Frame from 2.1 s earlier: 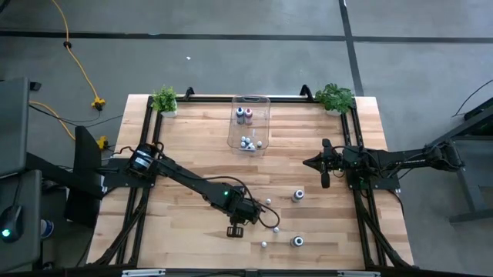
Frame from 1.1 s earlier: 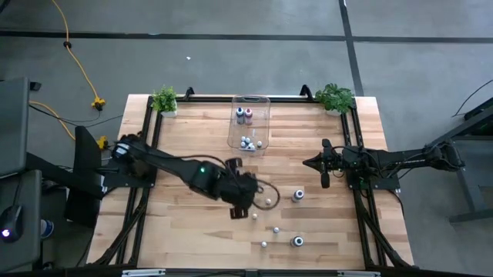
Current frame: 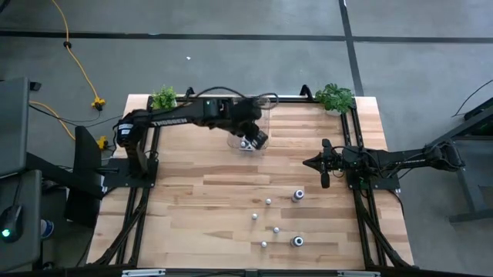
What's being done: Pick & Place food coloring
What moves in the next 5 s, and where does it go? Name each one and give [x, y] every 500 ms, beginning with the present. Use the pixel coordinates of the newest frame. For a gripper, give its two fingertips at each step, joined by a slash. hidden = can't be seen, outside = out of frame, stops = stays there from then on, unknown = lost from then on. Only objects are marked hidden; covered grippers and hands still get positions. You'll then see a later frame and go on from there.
left gripper: [246, 124]/[243, 128] [246, 118]/[243, 122] [247, 123]/[244, 127] [248, 129]/[245, 133] [248, 133]/[245, 137] [249, 136]/[246, 140] [249, 138]/[246, 142] [250, 138]/[246, 142] [250, 138]/[245, 143] [251, 138]/[244, 143] [251, 133]/[243, 139]

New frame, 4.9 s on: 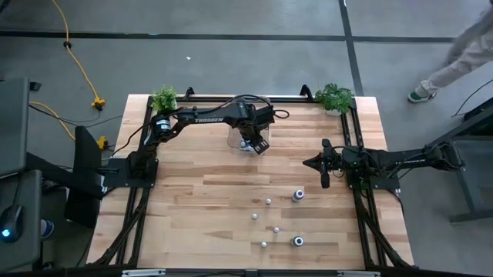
left gripper: [251, 135]/[243, 141] [250, 125]/[242, 132] [236, 127]/[229, 134] [236, 168]/[233, 178] [245, 187]/[242, 197] [254, 201]/[250, 210] [258, 206]/[253, 215] [258, 209]/[253, 218] stops

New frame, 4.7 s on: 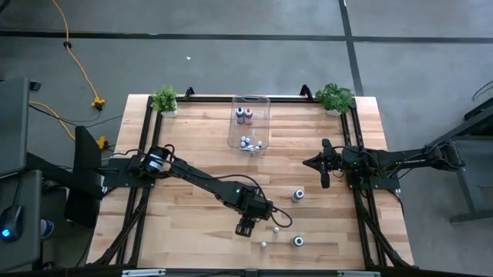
left gripper: [257, 212]/[253, 220] [257, 213]/[253, 219] [256, 213]/[253, 219] [256, 214]/[253, 219] [257, 210]/[254, 215] [260, 199]/[258, 203] [253, 176]/[253, 181] [248, 154]/[246, 158] [244, 129]/[241, 133] [240, 122]/[237, 126] [242, 128]/[238, 132]

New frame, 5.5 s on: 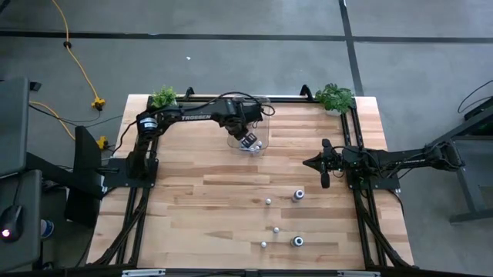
left gripper: [240, 132]/[236, 135] [240, 133]/[236, 137] [242, 137]/[238, 141] [242, 140]/[238, 143] [242, 139]/[234, 145] [242, 132]/[234, 138] [238, 122]/[230, 129] [243, 157]/[240, 166] [237, 198]/[237, 207] [245, 215]/[245, 224] [255, 225]/[251, 233]

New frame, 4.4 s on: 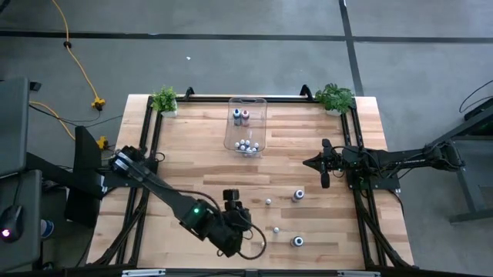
left gripper: [243, 213]/[243, 222] [253, 223]/[250, 232] [262, 229]/[256, 238] [265, 231]/[260, 240] [263, 235]/[258, 243] [265, 237]/[260, 245] [267, 240]/[261, 247] [265, 241]/[262, 246] [265, 242]/[262, 246] [265, 239]/[263, 244] [266, 228]/[266, 232]

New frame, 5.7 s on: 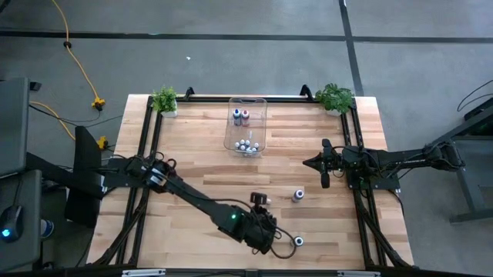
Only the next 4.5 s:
small white-capped food coloring bottle: hidden [255, 205] [235, 192] [225, 172] hidden hidden hidden hidden hidden hidden
left gripper: [267, 213]/[271, 216] [252, 205]/[257, 209] [232, 192]/[237, 195] [223, 158]/[226, 161] [224, 125]/[225, 130] [226, 115]/[225, 120] [231, 121]/[228, 126] [235, 131]/[232, 135] [235, 135]/[232, 139] [237, 138]/[233, 142]

